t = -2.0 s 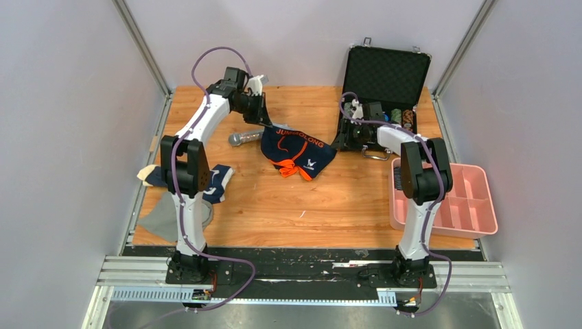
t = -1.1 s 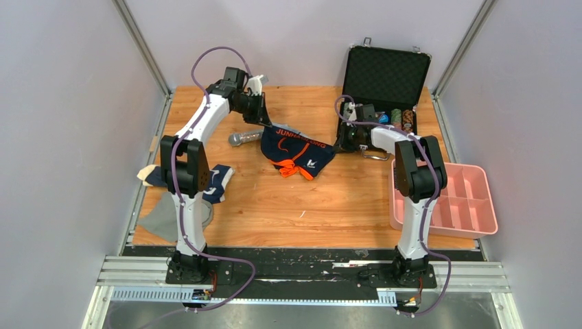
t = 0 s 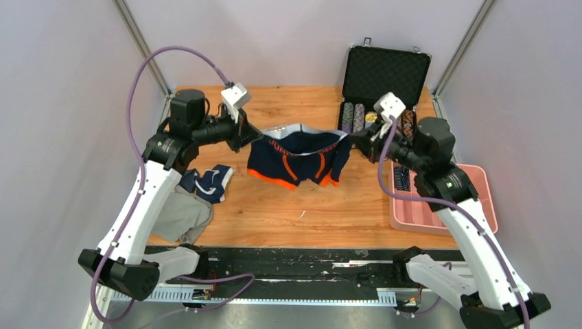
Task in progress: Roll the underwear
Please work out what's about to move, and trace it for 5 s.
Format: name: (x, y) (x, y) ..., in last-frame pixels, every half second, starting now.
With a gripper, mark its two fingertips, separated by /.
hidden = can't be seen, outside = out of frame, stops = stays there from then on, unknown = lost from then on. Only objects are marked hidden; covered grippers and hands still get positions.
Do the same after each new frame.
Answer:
navy underwear with orange trim: (299, 157) (302, 179) (305, 200) (306, 197) (306, 191) (306, 186) (306, 186) (303, 188) stops
robot's left gripper: (263, 134)/(263, 134) (262, 184)/(262, 184) (272, 173)/(272, 173) (273, 157)/(273, 157) (260, 153)/(270, 154) (263, 176)/(264, 176) (260, 198)/(262, 198) (246, 197)/(253, 198) (237, 185)/(248, 186) (238, 194)/(249, 193) (238, 204)/(249, 202)
robot's right gripper: (348, 136)/(349, 135) (350, 189)/(351, 188) (348, 176)/(349, 175) (345, 160)/(346, 160) (344, 155)/(352, 153) (337, 174)/(340, 171) (337, 201)/(338, 198) (329, 207)/(331, 203) (325, 188)/(327, 183) (293, 152)/(298, 145) (268, 159)/(272, 151)

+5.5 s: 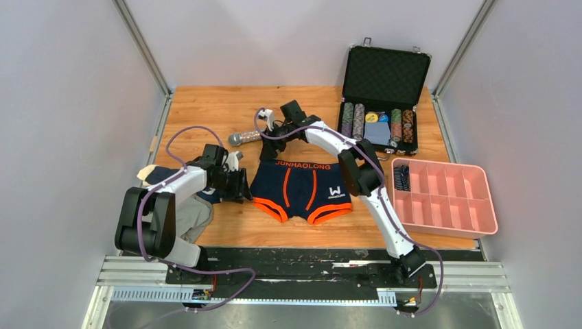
robot's left gripper: (243, 201)/(252, 200) (243, 201)/(251, 200) (241, 200)/(249, 198) (243, 198)/(251, 196) (249, 198)/(249, 198) (248, 182)/(248, 182) (254, 173)/(254, 173) (277, 178)/(277, 178) (296, 174)/(296, 174) (268, 169)/(268, 169) (256, 183)/(256, 183)
robot's right gripper: (262, 158)/(266, 152) (262, 157)/(264, 154) (260, 159)/(262, 156) (262, 161)/(263, 158) (263, 160)/(263, 159) (260, 152)/(260, 152) (269, 140)/(269, 139) (294, 136)/(295, 136) (305, 137)/(305, 137) (289, 132)/(289, 131) (274, 139)/(275, 130)

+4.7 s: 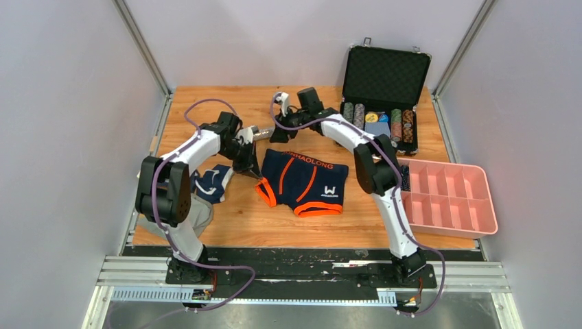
navy underwear with orange trim: (303, 183) (301, 182) (300, 182) (300, 181) (300, 180) (301, 178) (302, 174) (299, 173) (294, 173) stops
robot's left gripper: (262, 178)/(262, 178) (252, 181)/(252, 181) (253, 181)/(253, 181) (254, 181)/(254, 181) (254, 179)/(254, 179) (258, 172)/(258, 172) (268, 165)/(268, 165) (259, 164)/(259, 164) (246, 175)/(246, 175) (244, 170)/(244, 170) (241, 171)/(242, 171)
robot's right gripper: (273, 139)/(276, 134) (275, 141)/(274, 132) (269, 151)/(268, 144) (270, 151)/(269, 143) (271, 149)/(271, 148) (269, 135)/(269, 134) (282, 132)/(282, 131) (288, 125)/(294, 116) (317, 163)/(323, 159) (324, 188)/(328, 182) (332, 199)/(336, 192)

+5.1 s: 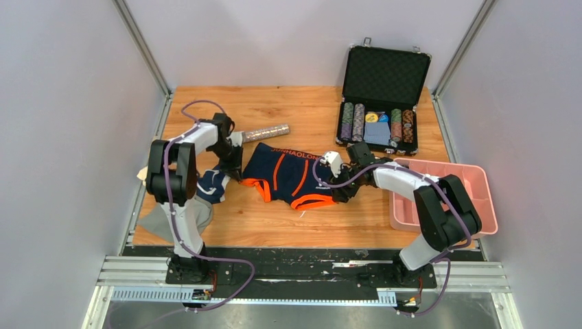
robot's left gripper: (241, 180)/(242, 180) (241, 184)/(245, 183) (238, 159)/(247, 158) (247, 151)/(254, 151) (244, 154)/(251, 153) (248, 156)/(252, 155) (253, 156)/(253, 156) (249, 156)/(249, 156) (249, 156)/(249, 156) (247, 154)/(247, 154) (252, 144)/(252, 144)
robot's right gripper: (333, 200)/(338, 193) (337, 194)/(342, 186) (319, 178)/(325, 164) (297, 180)/(302, 164) (289, 181)/(294, 166) (289, 181)/(294, 166) (260, 185)/(261, 170) (243, 200)/(241, 187) (243, 199)/(242, 188) (238, 187)/(238, 186) (245, 170)/(246, 169)

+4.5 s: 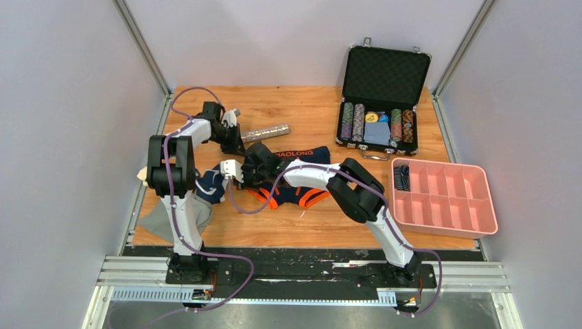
navy underwear with orange trim: (291, 177) (289, 176) (296, 177) (300, 177) (303, 177) stops
robot's left gripper: (247, 154)/(247, 154) (252, 144)/(252, 144) (280, 133)/(280, 133) (297, 137)/(297, 137) (304, 141)/(304, 141) (309, 145)/(309, 145) (310, 145)/(310, 145) (302, 138)/(302, 138) (308, 146)/(308, 146) (311, 146)/(318, 146) (294, 146)/(302, 146)
robot's right gripper: (239, 188)/(239, 186) (245, 170)/(245, 169) (273, 179)/(273, 178) (291, 179)/(292, 178) (307, 183)/(308, 182) (312, 185)/(313, 185) (315, 188)/(316, 187) (308, 182)/(309, 181) (309, 187)/(310, 186) (316, 191)/(323, 186) (324, 157)/(333, 153)

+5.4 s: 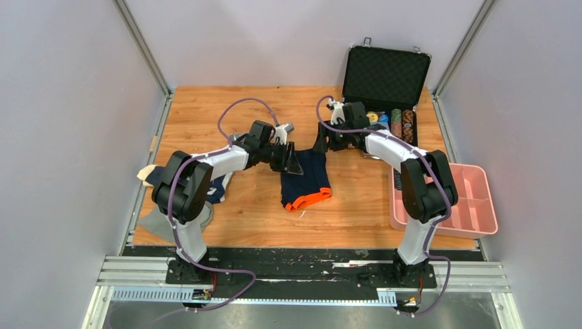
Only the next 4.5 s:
robot's left gripper: (297, 172)/(303, 172) (308, 172)/(313, 175) (324, 182)/(327, 185) (331, 192)/(333, 195) (320, 180)/(323, 189) (296, 196)/(296, 196) (278, 186)/(278, 186) (274, 169)/(277, 172) (286, 186)/(286, 186) (275, 174)/(277, 175)
robot's right gripper: (314, 149)/(326, 147) (315, 151)/(324, 151) (321, 150)/(324, 150) (324, 155)/(327, 155) (323, 146)/(334, 144) (314, 152)/(315, 152) (319, 164)/(320, 164) (318, 172)/(318, 171) (307, 154)/(308, 154) (318, 158)/(319, 158)

